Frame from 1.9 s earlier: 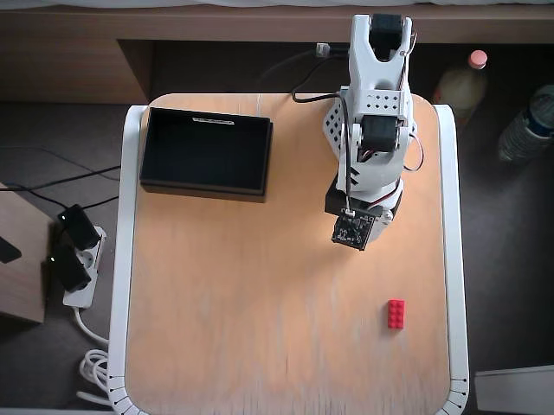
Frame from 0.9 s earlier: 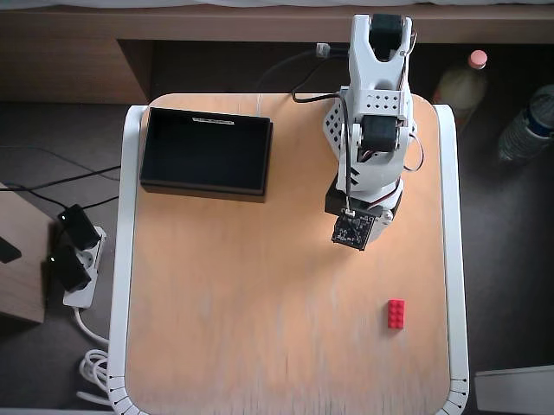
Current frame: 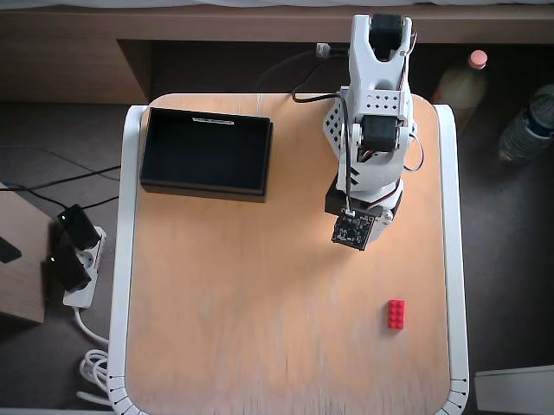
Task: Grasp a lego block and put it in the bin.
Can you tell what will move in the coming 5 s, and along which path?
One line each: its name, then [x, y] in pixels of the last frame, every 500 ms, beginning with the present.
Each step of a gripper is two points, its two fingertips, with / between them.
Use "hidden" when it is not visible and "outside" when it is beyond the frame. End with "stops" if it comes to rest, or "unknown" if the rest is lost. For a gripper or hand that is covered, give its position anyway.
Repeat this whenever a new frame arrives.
gripper: [375, 311]/[374, 311] [375, 311]/[374, 311] [375, 311]/[374, 311] [375, 311]/[374, 311] [375, 311]/[374, 311] [375, 311]/[374, 311] [374, 311]/[374, 311] [373, 312]/[373, 312] [373, 322]/[373, 321] [374, 352]/[373, 351] [404, 386]/[402, 384]

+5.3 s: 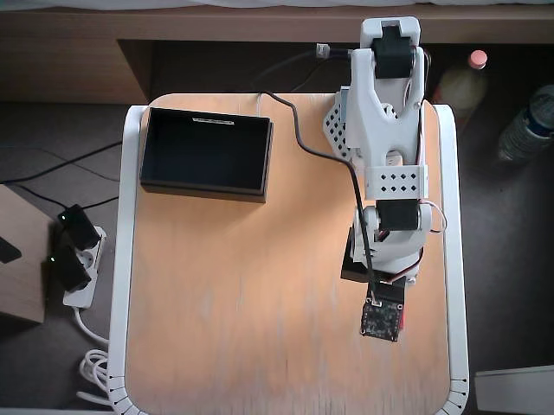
red lego block: [396, 314] hidden hidden [396, 314] [396, 314] [396, 314] [395, 314] [395, 314] hidden [233, 248] [197, 187]
gripper: [413, 397]/[404, 388] outside/[402, 404] outside/[419, 409] outside outside outside outside outside [263, 409]/[262, 405] [138, 311]/[141, 308] [80, 216]/[84, 215]

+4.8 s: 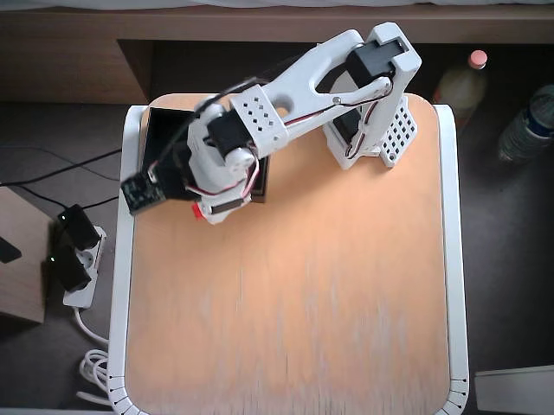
red lego block: [204, 207] [187, 156] [184, 139] [181, 142] [194, 153] [199, 164] [192, 173] stops
gripper: [98, 254]/[102, 252] [65, 167]/[70, 168] [60, 136]/[65, 137] [59, 139]/[64, 140] [65, 142]/[71, 144] [65, 146]/[76, 148] [77, 177]/[78, 177] [145, 236]/[145, 236] [266, 294]/[266, 294] [344, 299]/[344, 299] [365, 299]/[365, 299]

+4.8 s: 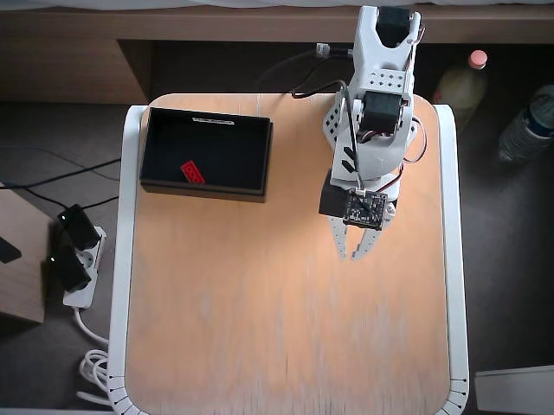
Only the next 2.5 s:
gripper: [359, 297]/[359, 297] [365, 306]/[365, 306] [366, 312]/[366, 312] stops

